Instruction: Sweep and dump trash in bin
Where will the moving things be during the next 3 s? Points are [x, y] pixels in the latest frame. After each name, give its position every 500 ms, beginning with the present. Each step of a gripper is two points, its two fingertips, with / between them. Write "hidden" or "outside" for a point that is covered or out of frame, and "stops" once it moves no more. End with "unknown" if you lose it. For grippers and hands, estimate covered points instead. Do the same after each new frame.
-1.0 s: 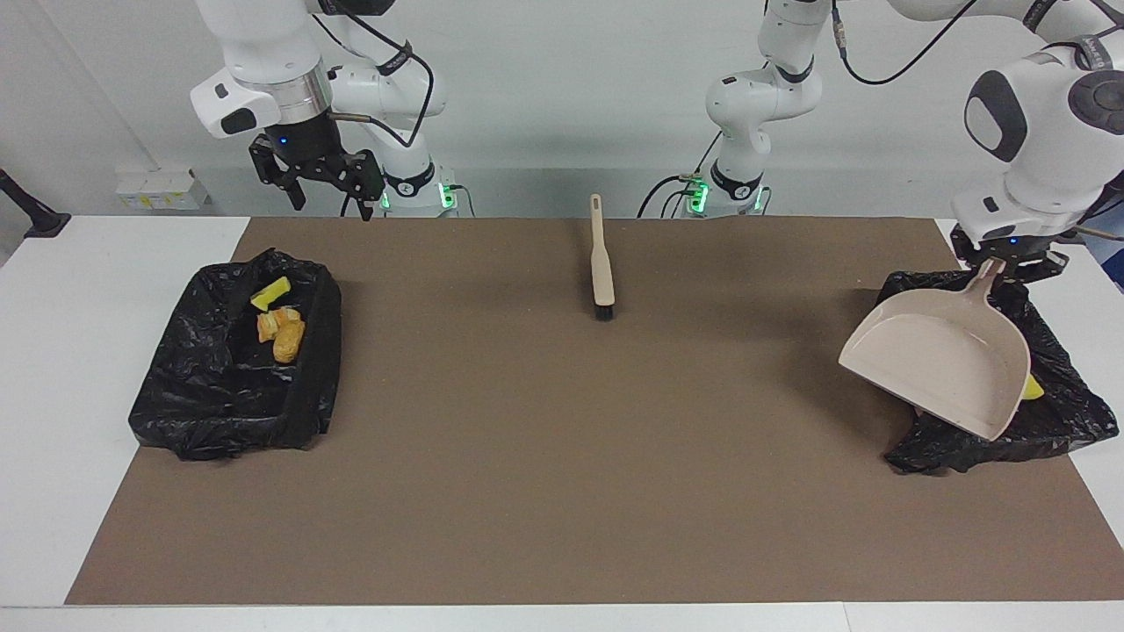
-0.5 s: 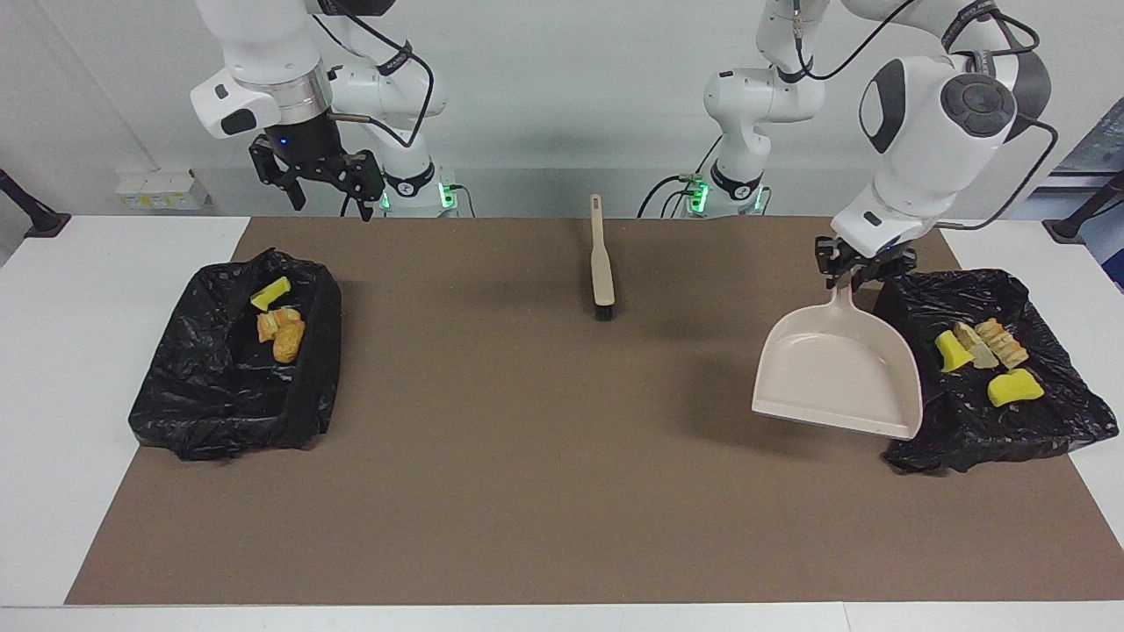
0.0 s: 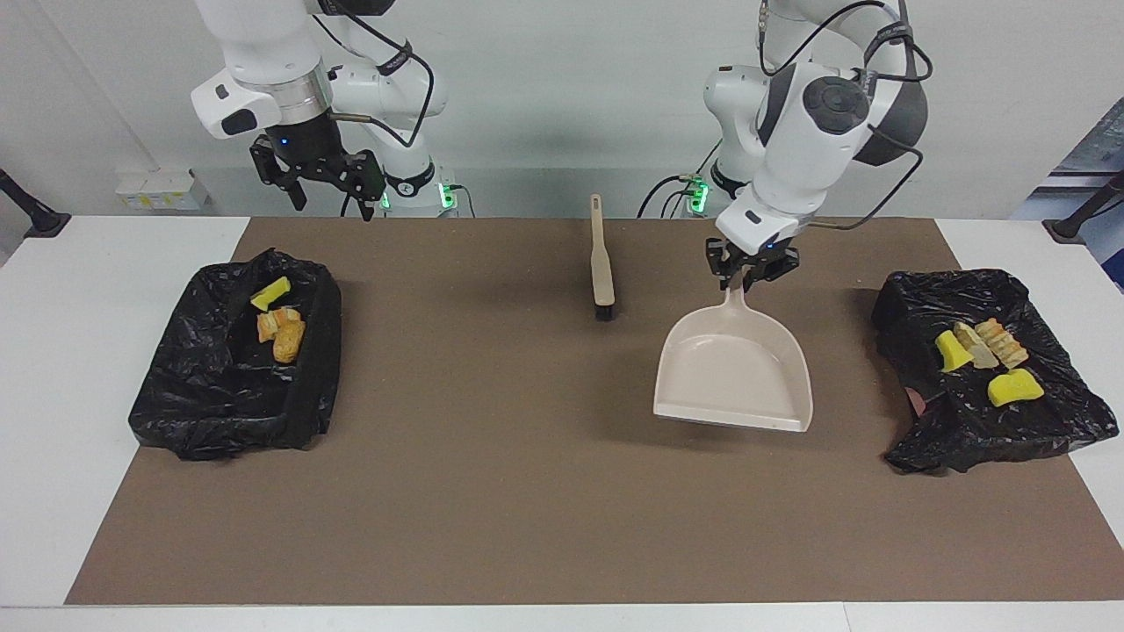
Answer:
beige dustpan: [732, 362] [663, 387] [621, 401] stops
robot's left gripper: [728, 287]/[745, 289] [640, 319]/[656, 321] [613, 339]/[628, 340] [615, 338]/[661, 339] [700, 348]/[751, 347] [803, 340]/[856, 340] [834, 320]/[889, 321]

